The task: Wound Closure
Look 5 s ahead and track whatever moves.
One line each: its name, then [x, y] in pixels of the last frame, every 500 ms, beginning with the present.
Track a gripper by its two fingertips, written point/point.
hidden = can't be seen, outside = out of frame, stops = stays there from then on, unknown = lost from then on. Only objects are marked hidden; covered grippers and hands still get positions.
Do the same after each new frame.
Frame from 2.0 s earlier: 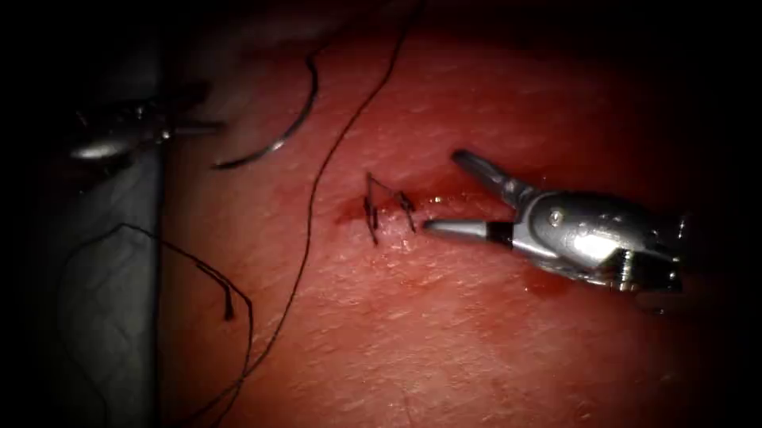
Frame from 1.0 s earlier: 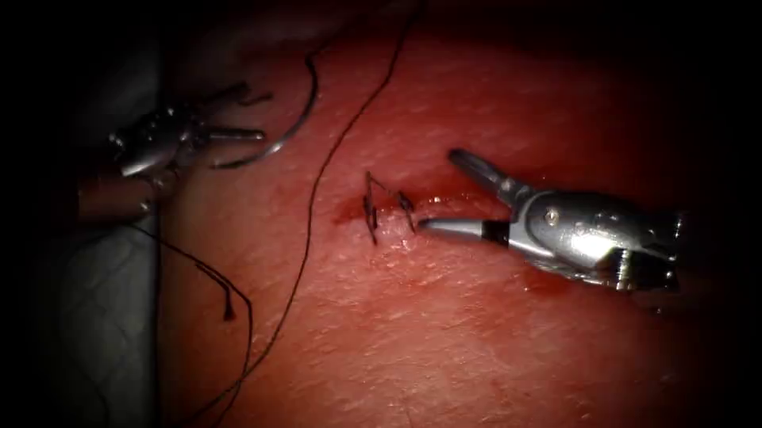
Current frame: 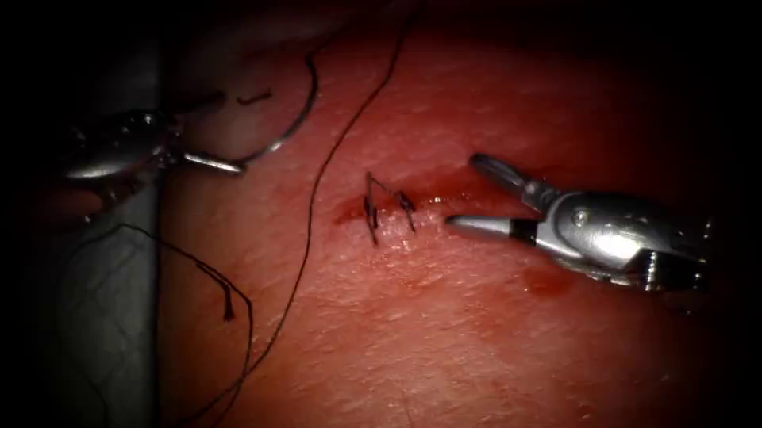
curved suture needle: [286, 131] [286, 131] [295, 128] [349, 113] [393, 124] [413, 157] [433, 182] [454, 193] [477, 172] [485, 175] [472, 182]
long black suture thread: [307, 238] [307, 238] [311, 240] [326, 250] [355, 262] [366, 271] [363, 282] [368, 285] [369, 282] [370, 293] [354, 301]
left gripper: [224, 97]/[243, 169] [242, 121]/[258, 177] [265, 145]/[267, 158] [313, 138]/[318, 158] [358, 152]/[366, 174] [381, 183]/[389, 203] [394, 210]/[402, 228] [405, 213]/[412, 233] [399, 185]/[417, 246] [361, 108]/[413, 283] [382, 101]/[421, 243]
right gripper: [470, 159]/[446, 221] [475, 158]/[445, 231] [473, 165]/[444, 238] [497, 162]/[468, 229] [537, 136]/[506, 206] [547, 118]/[524, 193] [493, 90]/[463, 156] [452, 150]/[446, 171] [475, 128]/[470, 150] [491, 124]/[488, 153] [484, 132]/[481, 164]

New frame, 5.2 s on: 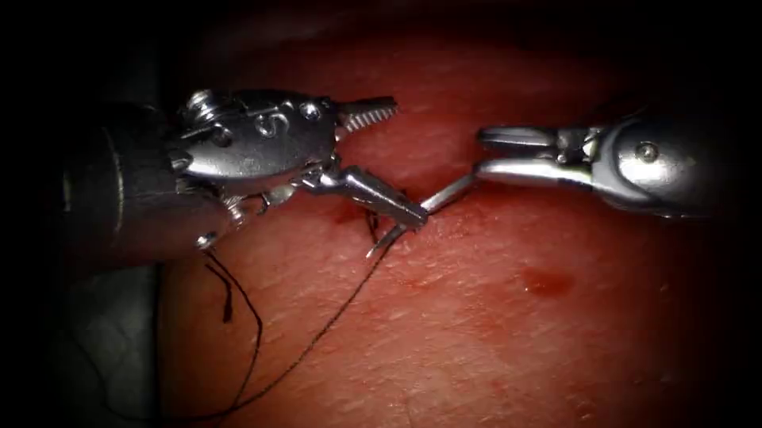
curved suture needle: [464, 184] [457, 183] [452, 190] [448, 200] [445, 207] [441, 199] [440, 189] [442, 182] [441, 178] stops
long black suture thread: [345, 304] [334, 306] [327, 306] [333, 293] [343, 270] [352, 260] [337, 248] [326, 237] stops
left gripper: [396, 106]/[425, 220] [412, 149]/[424, 244] [426, 173]/[428, 243] [434, 186]/[433, 233] [441, 200]/[439, 228] [440, 196]/[439, 215] [440, 188]/[440, 207] [443, 185]/[445, 202] [444, 183]/[446, 200] [444, 182]/[445, 200] [433, 166]/[438, 228]
right gripper: [479, 137]/[475, 170] [470, 137]/[467, 170] [463, 147]/[460, 180] [458, 140]/[453, 194] [458, 115]/[448, 208] [463, 100]/[439, 205] [456, 93]/[421, 195] [452, 78]/[418, 178] [451, 77]/[419, 164] [436, 100]/[418, 153] [434, 108]/[424, 143]

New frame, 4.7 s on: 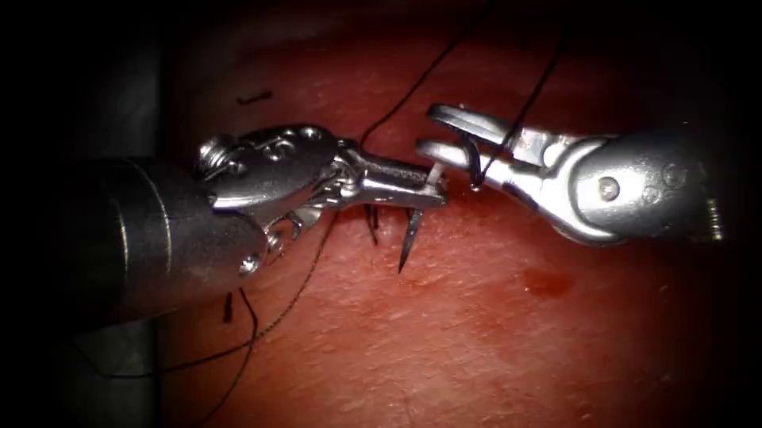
curved suture needle: [439, 176] [446, 171] [468, 140] [484, 116] [475, 126] [467, 136] [454, 143] [452, 149] [448, 160] [439, 184] [424, 233]
long black suture thread: [325, 235] [326, 235] [335, 212] [341, 193] [340, 192] [339, 190] [338, 194] [337, 195] [336, 198] [333, 205] [332, 222]
left gripper: [444, 182]/[445, 200] [426, 156]/[433, 247] [451, 212]/[460, 286] [470, 253]/[481, 310] [467, 235]/[478, 277] [464, 218]/[474, 244] [457, 229]/[468, 259] [450, 229]/[463, 262] [445, 229]/[458, 265] [442, 230]/[456, 267] [435, 228]/[448, 264]
right gripper: [429, 112]/[418, 147] [438, 106]/[429, 140] [451, 83]/[446, 115] [461, 66]/[459, 96] [454, 76]/[452, 104] [448, 86]/[445, 113] [433, 94]/[431, 121] [433, 102]/[431, 129] [431, 114]/[429, 139] [421, 138]/[419, 162] [404, 190]/[403, 212]

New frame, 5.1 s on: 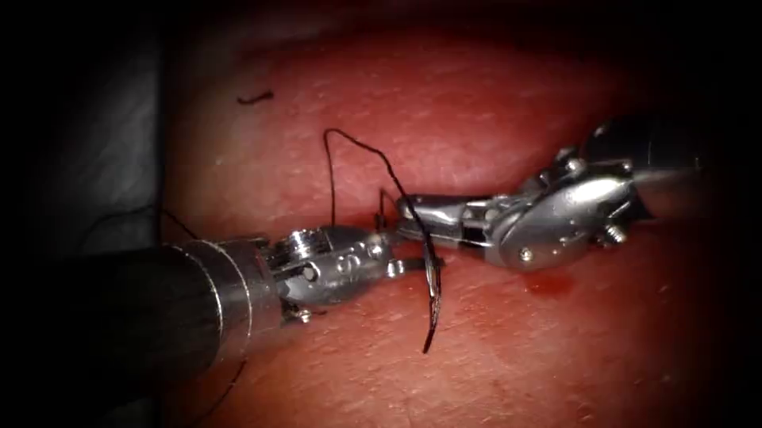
curved suture needle: [420, 246] [438, 240] [443, 219] [445, 206] [446, 197] [442, 200] [442, 201] [442, 204] [442, 208] [441, 215] [455, 244]
long black suture thread: [332, 226] [336, 225] [335, 214] [335, 207] [335, 200] [336, 200] [337, 200] [337, 200] [338, 201] [338, 204] [341, 219]
left gripper: [431, 227]/[444, 263] [426, 227]/[439, 262] [429, 232]/[442, 266] [432, 234]/[444, 267] [439, 234]/[452, 267] [439, 235]/[450, 267] [437, 241]/[447, 270] [436, 244]/[445, 271] [436, 245]/[445, 272] [436, 246]/[445, 272] [431, 251]/[441, 276]
right gripper: [399, 204]/[399, 226] [418, 200]/[416, 221] [423, 178]/[419, 201] [424, 166]/[420, 190] [426, 155]/[421, 178] [418, 156]/[413, 180] [418, 157]/[414, 180] [418, 161]/[414, 184] [418, 166]/[414, 190] [416, 174]/[411, 199] [438, 206]/[433, 235]

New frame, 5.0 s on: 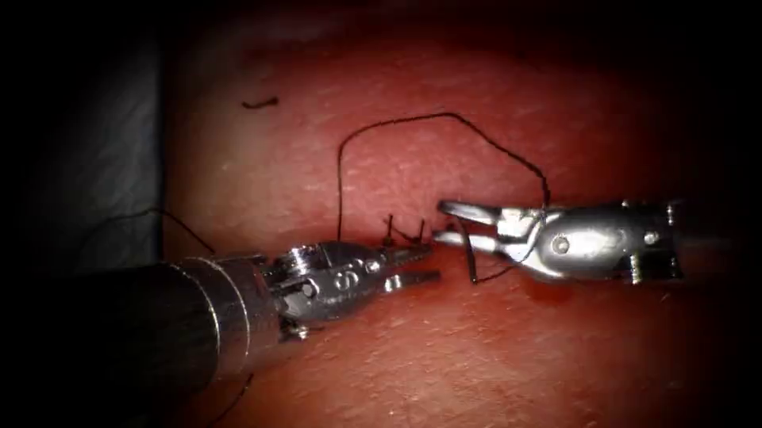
curved suture needle: [455, 244] [450, 260] [447, 248] [444, 244] [446, 251] [442, 239] [441, 243] [444, 247] [446, 241] [438, 230] [438, 231]
long black suture thread: [341, 219] [338, 228] [336, 223] [327, 221] [316, 222] [316, 218] [315, 218] [309, 214] [298, 213] stops
left gripper: [431, 251]/[441, 276] [430, 252]/[439, 277] [430, 253]/[439, 277] [429, 253]/[439, 277] [433, 252]/[442, 277] [429, 253]/[437, 277] [424, 253]/[433, 277] [424, 253]/[432, 277] [425, 254]/[433, 278] [412, 260]/[419, 284] [411, 263]/[418, 286]
right gripper: [438, 206]/[433, 235] [432, 224]/[427, 256] [430, 207]/[424, 240] [425, 202]/[419, 233] [426, 209]/[420, 237] [424, 197]/[418, 224] [420, 206]/[415, 230] [429, 218]/[422, 249] [458, 204]/[446, 275] [436, 195]/[426, 269] [430, 179]/[418, 251]

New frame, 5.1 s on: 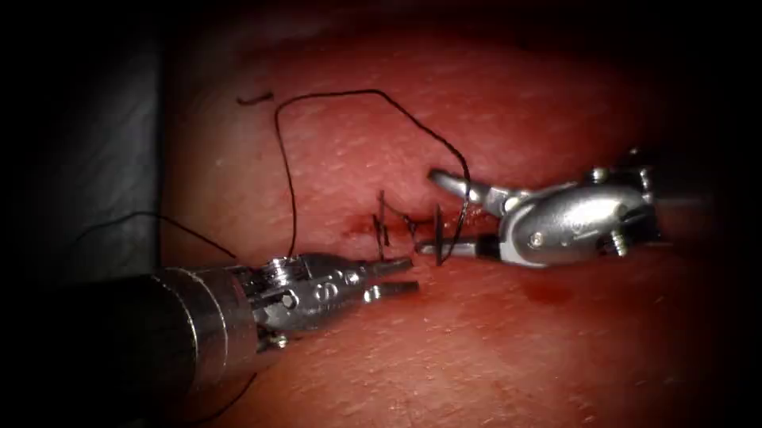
curved suture needle: [438, 232] [446, 226] [458, 212] [470, 197] [473, 187] [469, 172] [463, 167] [456, 162] [452, 160] [447, 182] [442, 204]
long black suture thread: [294, 210] [294, 208] [299, 203] [305, 197] [305, 195] [304, 197] [303, 192] [303, 187] stops
left gripper: [412, 263]/[418, 287] [416, 263]/[423, 287] [440, 250]/[446, 269] [464, 237]/[470, 252] [462, 252]/[467, 269] [454, 254]/[458, 271] [450, 255]/[455, 272] [446, 256]/[451, 273] [444, 257]/[449, 273] [438, 259]/[443, 275] [432, 260]/[437, 277]
right gripper: [430, 175]/[417, 247] [430, 193]/[426, 216] [444, 178]/[441, 202] [457, 164]/[455, 188] [460, 149]/[457, 172] [463, 131]/[460, 155] [450, 130]/[450, 153] [438, 129]/[441, 152] [437, 119]/[443, 138] [427, 142]/[434, 159] [418, 165]/[425, 180]

